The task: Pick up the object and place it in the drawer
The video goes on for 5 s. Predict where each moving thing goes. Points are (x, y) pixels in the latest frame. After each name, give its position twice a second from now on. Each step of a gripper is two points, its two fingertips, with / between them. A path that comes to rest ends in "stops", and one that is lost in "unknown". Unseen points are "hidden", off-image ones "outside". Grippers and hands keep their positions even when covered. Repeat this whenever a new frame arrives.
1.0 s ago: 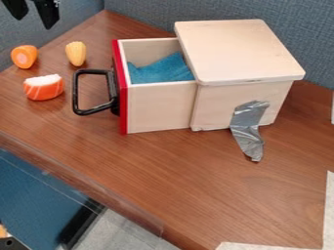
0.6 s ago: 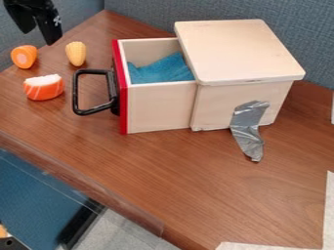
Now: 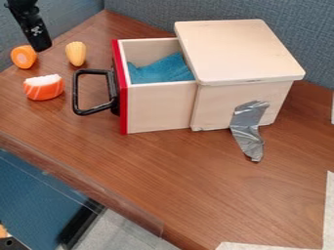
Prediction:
salmon sushi toy: (44, 87) (44, 87) (44, 87) (44, 87) (44, 87) (44, 87) (44, 85) (33, 30) hidden (145, 10) (144, 38)
black robot gripper: (43, 49)/(34, 32) (37, 62)/(36, 43) (35, 82)/(36, 61) (40, 87)/(40, 66) (45, 90)/(45, 69) (49, 93)/(47, 73) (49, 92)/(46, 76) (38, 38)/(34, 23) outside (150, 16)/(138, 4) (148, 47)/(137, 32)

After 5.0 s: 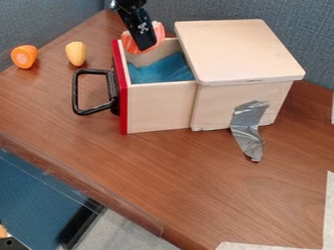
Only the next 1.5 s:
salmon sushi toy: (144, 38) (148, 48) (150, 58) (149, 65)
black robot gripper: (148, 47)/(137, 32) (153, 57)/(142, 42) (148, 52)/(137, 38) (130, 22)/(116, 10)

